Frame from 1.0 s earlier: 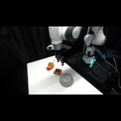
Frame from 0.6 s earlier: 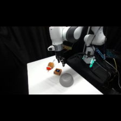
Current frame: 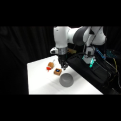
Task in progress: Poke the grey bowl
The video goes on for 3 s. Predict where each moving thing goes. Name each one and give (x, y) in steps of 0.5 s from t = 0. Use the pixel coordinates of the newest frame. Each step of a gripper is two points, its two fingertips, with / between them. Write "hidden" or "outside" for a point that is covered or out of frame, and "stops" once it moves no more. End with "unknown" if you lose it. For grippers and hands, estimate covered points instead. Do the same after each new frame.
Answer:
black robot gripper: (62, 68)/(64, 70) (64, 72)/(65, 72) (65, 75)/(65, 76) (65, 74)/(65, 74) (65, 72)/(65, 72) (63, 66)/(65, 68) (62, 61)/(64, 64)

